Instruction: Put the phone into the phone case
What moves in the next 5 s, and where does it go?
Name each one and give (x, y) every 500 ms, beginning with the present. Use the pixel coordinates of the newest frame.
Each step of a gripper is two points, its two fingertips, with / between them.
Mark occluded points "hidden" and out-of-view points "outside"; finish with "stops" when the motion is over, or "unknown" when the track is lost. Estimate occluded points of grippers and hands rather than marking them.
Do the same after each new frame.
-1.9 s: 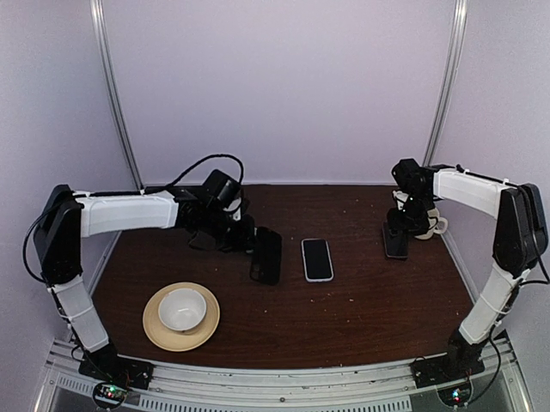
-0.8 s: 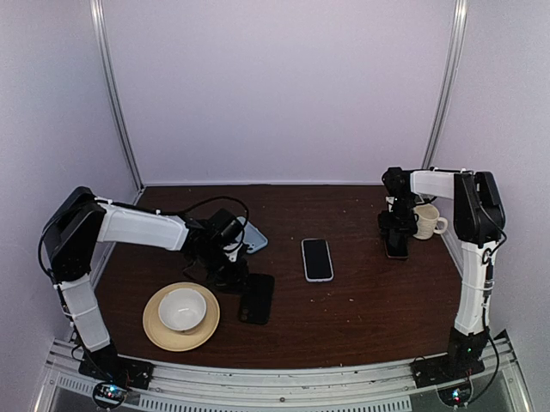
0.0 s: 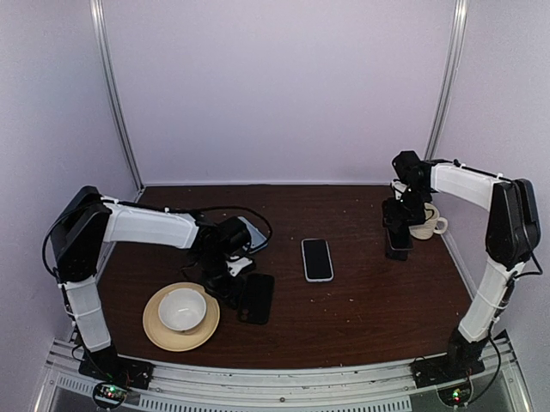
black phone case: (257, 299) (257, 299) (257, 299) (259, 307) (291, 321) (314, 329) (315, 330) (319, 326) (324, 320) stops
phone with pink edge: (399, 231) (400, 233) (402, 232) (405, 230) (410, 229) (411, 231) (407, 238) (406, 241) (373, 266) (324, 306) (325, 315)
robot's left gripper: (228, 303)/(237, 308) (244, 279)/(262, 287) (244, 284)/(257, 290) (243, 293)/(248, 296) (297, 291)/(297, 292) (333, 280)/(324, 311) (279, 325)/(275, 339) (290, 321)/(289, 328) (288, 271)/(291, 283) (219, 234)/(245, 248) (211, 231)/(238, 243)
robot's right gripper: (385, 224)/(407, 224) (385, 226)/(407, 225) (387, 222)/(409, 221) (388, 224)/(410, 222) (393, 216)/(416, 214) (394, 219)/(418, 217) (390, 229)/(413, 226) (388, 231)/(411, 228) (358, 254)/(384, 248) (303, 300)/(330, 291) (309, 309)/(335, 301)

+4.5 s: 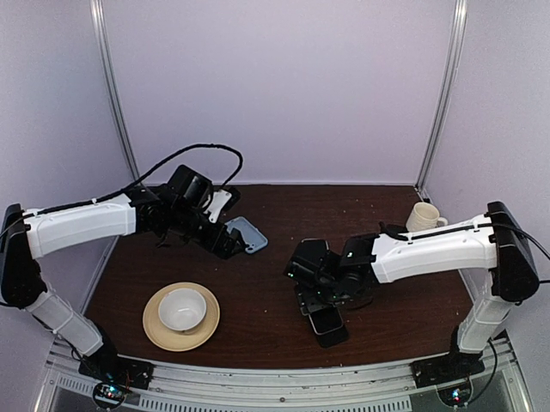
phone with pink edge: (321, 308) (325, 316) (324, 317) (324, 318) (324, 319) (323, 322) stops
robot's left gripper: (218, 233)/(244, 248) (211, 232)/(238, 244) (212, 235)/(239, 246) (213, 235)/(239, 246) (213, 235)/(239, 247) (214, 235)/(239, 249) (244, 259)/(264, 279) (271, 307)/(285, 319) (273, 308)/(286, 320) (257, 290)/(272, 300) (254, 287)/(270, 297)
robot's right gripper: (303, 300)/(330, 292) (309, 310)/(336, 302) (310, 313)/(336, 305) (310, 312)/(336, 303) (309, 316)/(334, 307) (305, 322)/(337, 307) (320, 312)/(343, 302) (345, 329)/(346, 329) (347, 330)/(350, 329) (322, 337)/(323, 337) (321, 341)/(327, 337)

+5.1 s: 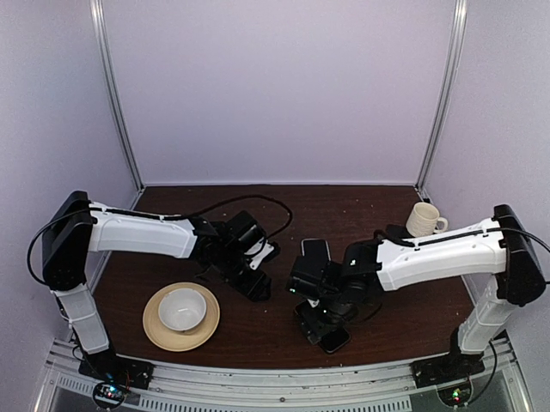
black phone case: (322, 324) (322, 324) (322, 324) (321, 322) (317, 290) (314, 257) (301, 263) (297, 280) (295, 281) (298, 256) (301, 246)
phone with pink edge: (322, 324) (322, 324) (322, 323) (321, 321) (317, 289) (314, 257) (301, 263) (297, 280) (295, 281) (298, 256) (301, 246)
robot's left gripper: (253, 287)/(269, 297) (252, 285)/(268, 296) (253, 285)/(269, 296) (256, 284)/(275, 295) (276, 232)/(293, 234) (297, 239)/(299, 239) (288, 248)/(290, 250) (283, 262)/(283, 266) (282, 271)/(281, 275) (284, 240)/(285, 248) (286, 244)/(287, 247)
robot's right gripper: (305, 335)/(330, 320) (309, 331)/(342, 313) (316, 343)/(343, 327) (317, 337)/(341, 321) (304, 282)/(332, 265) (305, 277)/(333, 260) (314, 269)/(344, 242) (305, 271)/(313, 249) (304, 268)/(304, 266) (315, 227)/(315, 226) (315, 238)/(318, 220)

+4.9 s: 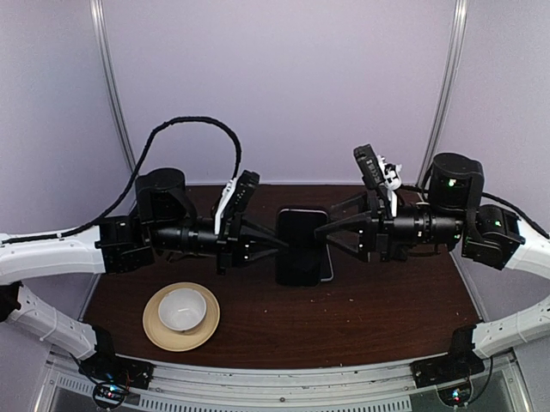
black phone case: (301, 246) (303, 243) (326, 239) (345, 241) (345, 253) (346, 257) stops
phone with pink edge: (301, 246) (303, 243) (326, 239) (345, 241) (345, 253) (346, 257) stops
light blue phone case: hidden hidden hidden (246, 235) (246, 235) (246, 235) (246, 235) (246, 235) (244, 235) (239, 257) (268, 307)
robot's left gripper: (286, 242)/(287, 246) (289, 238)/(289, 242) (274, 219)/(293, 242) (238, 231)/(266, 247) (235, 230)/(263, 244) (234, 229)/(262, 244) (234, 230)/(262, 245) (248, 225)/(267, 237) (250, 239)/(263, 249) (257, 260)/(257, 260) (285, 353)/(284, 354)
robot's right gripper: (315, 233)/(319, 217) (317, 261)/(318, 259) (341, 233)/(342, 232) (349, 248)/(350, 248) (350, 256)/(356, 258) (360, 261)/(369, 261) (363, 270)/(366, 269) (360, 252)/(367, 251) (368, 255)/(378, 253) (366, 252)/(376, 250) (360, 254)/(370, 251)

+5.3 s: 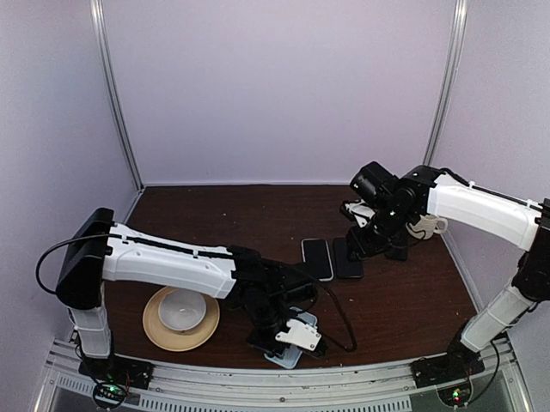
light blue phone case: (290, 337) (290, 337) (291, 338) (289, 332) (301, 322) (325, 319) (325, 321) stops
robot's left gripper: (286, 346)/(280, 357) (224, 247)/(232, 284) (196, 227)/(217, 247) (193, 228)/(215, 247) (194, 231)/(215, 251) (194, 233)/(215, 252) (194, 233)/(215, 252) (194, 233)/(215, 252) (195, 235)/(216, 254) (198, 244)/(219, 261) (199, 244)/(219, 261)
robot's right gripper: (348, 260)/(362, 255) (295, 295)/(310, 276) (286, 337)/(277, 315) (281, 322)/(281, 322) (332, 311)/(332, 311) (339, 322)/(339, 322) (337, 323)/(337, 323) (333, 323)/(350, 319) (379, 230)/(411, 232) (383, 235)/(411, 237) (384, 237)/(410, 239)

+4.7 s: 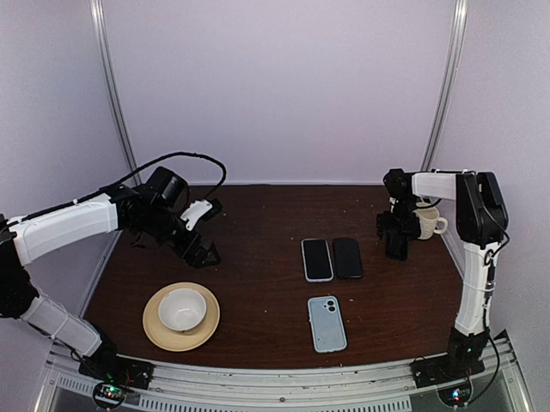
black phone: (396, 242) (397, 242) (397, 242) (398, 245) (385, 249) (382, 257) (377, 265) (356, 288) (326, 320) stops
robot's left gripper: (199, 244)/(219, 261) (200, 244)/(220, 262) (200, 244)/(220, 262) (201, 245)/(220, 261) (253, 286)/(261, 312) (302, 337)/(303, 356) (312, 336)/(313, 350) (274, 273)/(284, 286) (243, 270)/(260, 278) stops
robot's right gripper: (382, 237)/(408, 239) (388, 238)/(414, 240) (386, 239)/(406, 242) (386, 241)/(406, 243) (369, 238)/(393, 237) (370, 247)/(393, 246) (366, 252)/(390, 251) (340, 283)/(366, 278) (309, 317)/(337, 311) (312, 317)/(340, 310) (314, 318)/(342, 312)

